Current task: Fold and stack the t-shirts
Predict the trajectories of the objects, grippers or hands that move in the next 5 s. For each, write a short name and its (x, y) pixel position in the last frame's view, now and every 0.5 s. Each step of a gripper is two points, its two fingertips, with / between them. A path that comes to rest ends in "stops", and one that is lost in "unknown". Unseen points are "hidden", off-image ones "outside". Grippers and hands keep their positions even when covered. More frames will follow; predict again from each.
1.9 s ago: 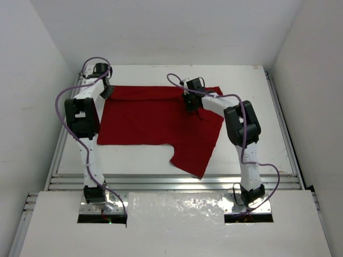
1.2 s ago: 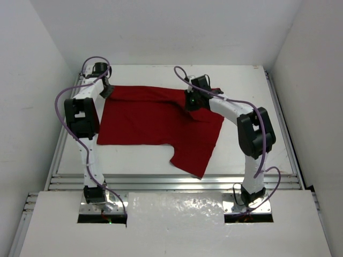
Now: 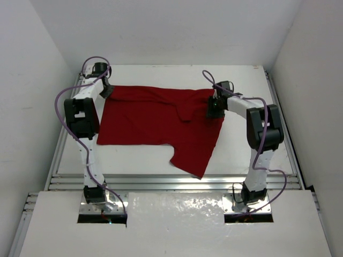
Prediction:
robot's left gripper: (108, 96)/(108, 96) (108, 96)/(108, 96) (107, 96)/(107, 96) (105, 96)/(105, 96) (104, 97)/(105, 97) (85, 106)/(94, 90) (100, 155)/(110, 141) (99, 148)/(107, 138) (100, 145)/(102, 142) (101, 146)/(101, 146) (105, 142)/(105, 142)
robot's right gripper: (207, 116)/(212, 117) (209, 118)/(209, 118) (211, 116)/(211, 116) (212, 125)/(212, 125) (211, 124)/(214, 125) (210, 120)/(226, 123) (208, 146)/(224, 148) (204, 146)/(219, 147) (201, 147)/(215, 147) (195, 164)/(209, 160) (197, 173)/(206, 171)

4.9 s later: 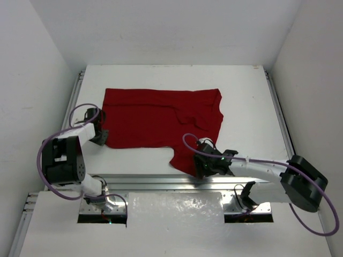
red t-shirt: (166, 125) (166, 124) (166, 121) (164, 116) (162, 112) (161, 111) (161, 109) stops
robot's left gripper: (105, 142)/(105, 142) (108, 140)/(108, 140) (106, 129)/(106, 129) (108, 117)/(108, 117) (109, 110)/(109, 110) (107, 111)/(107, 111) (104, 113)/(104, 113) (106, 110)/(106, 110) (106, 109)/(106, 109) (108, 108)/(108, 107) (103, 106)/(112, 92)
robot's right gripper: (197, 174)/(207, 172) (196, 168)/(196, 168) (198, 152)/(198, 152) (202, 121)/(202, 121) (200, 108)/(200, 108) (205, 107)/(205, 107) (213, 99)/(213, 99) (208, 95)/(208, 95) (210, 94)/(210, 94) (209, 94)/(209, 94) (202, 88)/(214, 88)

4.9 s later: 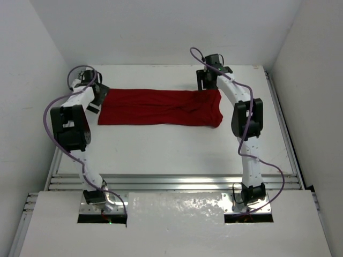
robot's left gripper: (100, 109)/(108, 95) (114, 118)/(127, 106) (128, 109)/(141, 100) (123, 117)/(135, 106) (120, 120)/(132, 111) (117, 106)/(131, 95) (118, 112)/(132, 101) (120, 114)/(134, 103) (121, 115)/(135, 104) (110, 124)/(123, 111) (96, 141)/(107, 129)
robot's right gripper: (201, 89)/(213, 88) (209, 108)/(222, 108) (208, 122)/(213, 122) (217, 114)/(217, 114) (217, 122)/(223, 122) (201, 104)/(210, 103) (192, 107)/(199, 108) (189, 110)/(189, 110) (182, 91)/(182, 92) (183, 86)/(196, 89) (212, 122)/(227, 126)

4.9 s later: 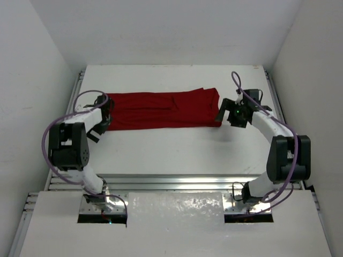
robot's left gripper: (95, 141)/(105, 127) (98, 136)/(107, 125) (96, 134)/(104, 126) (102, 126)/(102, 126) (101, 126)/(101, 126) (101, 127)/(101, 127) (103, 127)/(103, 127) (108, 133)/(108, 133) (127, 146)/(137, 138) (109, 117)/(123, 102) (113, 114)/(127, 106)
robot's right gripper: (215, 119)/(229, 124) (208, 124)/(221, 127) (208, 121)/(220, 124) (215, 126)/(215, 126) (225, 126)/(225, 126) (216, 125)/(222, 127) (213, 129)/(213, 129) (217, 115)/(217, 115) (210, 96)/(217, 97) (191, 82)/(205, 81) (191, 107)/(207, 109)

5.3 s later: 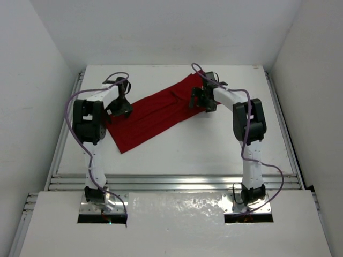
red t-shirt: (163, 111) (160, 110) (168, 120) (176, 130) (175, 130) (175, 130) (173, 131) (169, 131) (165, 127) (162, 123) (162, 123)
robot's left gripper: (110, 123)/(125, 118) (124, 133)/(139, 127) (152, 153)/(169, 149) (162, 163)/(179, 157) (157, 131)/(176, 125) (162, 103)/(176, 99) (168, 103)/(182, 101) (155, 104)/(169, 102) (151, 86)/(164, 82) (148, 79)/(162, 76) (139, 67)/(153, 62)
robot's right gripper: (190, 108)/(205, 110) (180, 93)/(192, 97) (177, 88)/(189, 92) (183, 91)/(195, 93) (199, 90)/(214, 91) (207, 132)/(223, 133) (197, 155)/(212, 154) (196, 149)/(211, 148) (196, 149)/(211, 148) (192, 154)/(207, 151) (186, 153)/(201, 150)

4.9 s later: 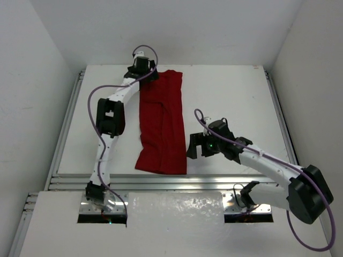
robot's left gripper: (141, 78)/(156, 75) (145, 72)/(154, 68) (148, 86)/(155, 83) (153, 84)/(153, 84) (148, 82)/(148, 82) (144, 84)/(144, 84) (122, 90)/(136, 83) (128, 153)/(139, 147) (133, 161)/(140, 158) (127, 168)/(141, 161) (132, 168)/(139, 164)
robot's right gripper: (186, 154)/(201, 151) (188, 153)/(202, 150) (189, 153)/(203, 150) (188, 155)/(203, 152) (188, 156)/(202, 153) (187, 156)/(201, 153) (184, 155)/(198, 152) (182, 162)/(193, 160) (182, 170)/(191, 169) stops

